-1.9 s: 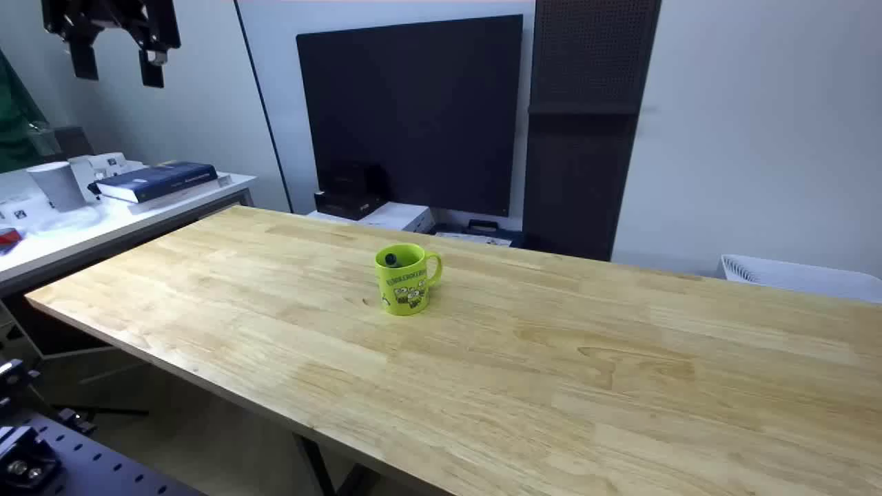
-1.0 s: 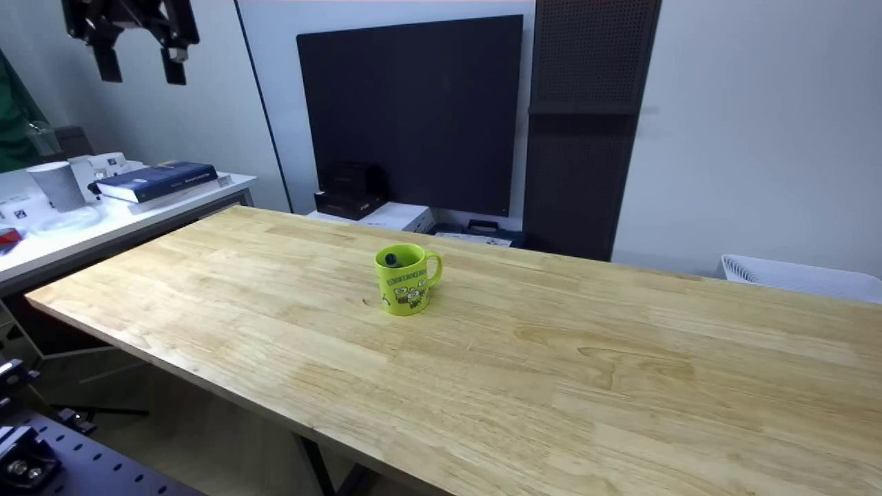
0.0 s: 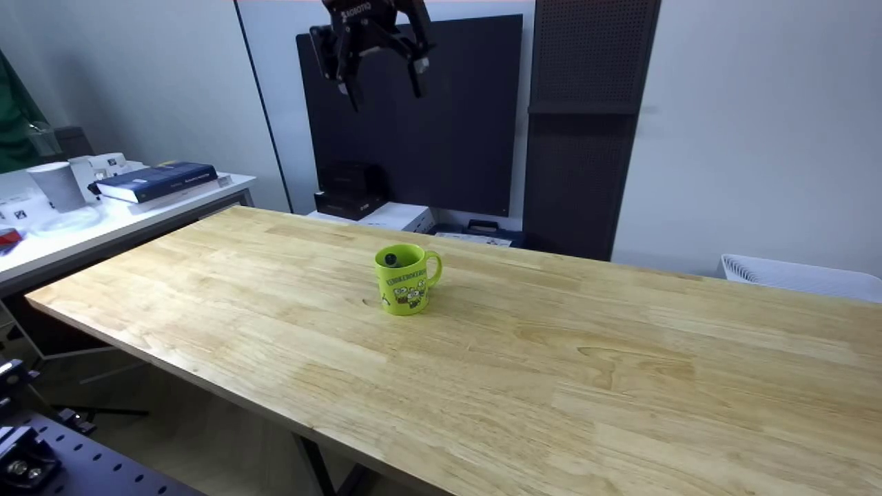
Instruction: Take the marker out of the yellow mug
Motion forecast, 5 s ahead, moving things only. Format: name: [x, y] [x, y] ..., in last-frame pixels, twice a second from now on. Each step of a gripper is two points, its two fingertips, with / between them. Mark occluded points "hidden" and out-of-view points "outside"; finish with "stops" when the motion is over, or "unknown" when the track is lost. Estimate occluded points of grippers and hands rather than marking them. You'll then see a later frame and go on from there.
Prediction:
grey marker with black cap: [398, 278] [398, 278] [398, 278] [398, 278] [398, 278] [398, 278] [399, 278] [389, 266] [368, 238] [334, 212] [276, 195]
yellow-green mug: [407, 280] [407, 280] [407, 280] [407, 280] [407, 280] [407, 280] [407, 280] [402, 279] [391, 277] [382, 276] [382, 276]
gripper: [421, 95]/[366, 110] [421, 112]/[363, 127] [412, 185]/[355, 192] [415, 231]/[357, 234] [419, 237]/[362, 241] [422, 251]/[367, 256] [416, 264]/[379, 267] [404, 261]/[391, 262] [389, 244]/[376, 245] [342, 196]/[328, 197] [280, 170]/[264, 168]

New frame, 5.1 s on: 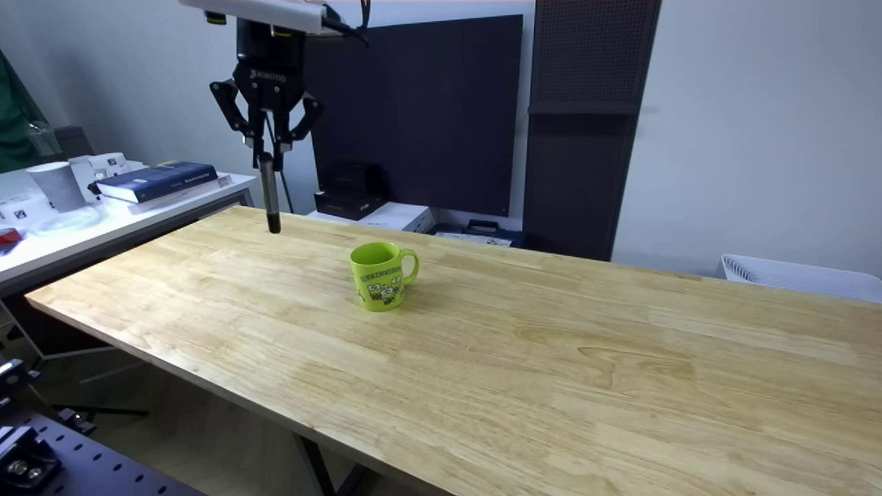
grey marker with black cap: [269, 193] [274, 191] [298, 211] [284, 214] [283, 224] [303, 244] [315, 258] [307, 254] [300, 249] [285, 242] [283, 244]
gripper: [278, 170]/[262, 167] [285, 176]/[272, 170] [308, 196]/[298, 191] [287, 198]/[278, 192] [286, 201]/[278, 195] [304, 227]/[295, 221] [328, 242]/[318, 239] [331, 242]/[320, 240] [314, 236]/[304, 233] [297, 229]/[288, 223] [298, 230]/[288, 224]

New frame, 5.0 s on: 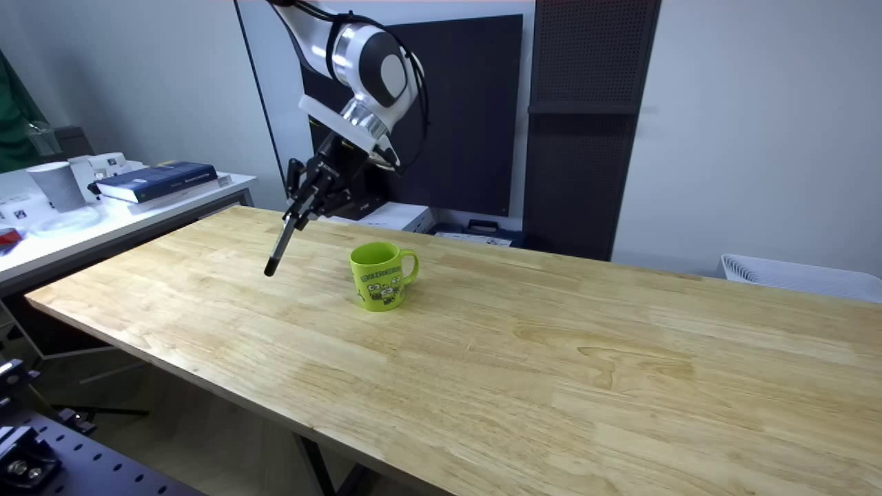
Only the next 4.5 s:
grey marker with black cap: [283, 244] [284, 245] [291, 251] [303, 262] [313, 271] [317, 274] [331, 287] stops
gripper: [298, 230]/[288, 224] [300, 232]/[290, 226] [301, 234]/[292, 228] [320, 249]/[311, 243] [328, 259]/[319, 252] [332, 259]/[323, 253] [335, 260]/[314, 246] [346, 252]/[304, 234] [361, 229]/[314, 227] [361, 210]/[317, 213]

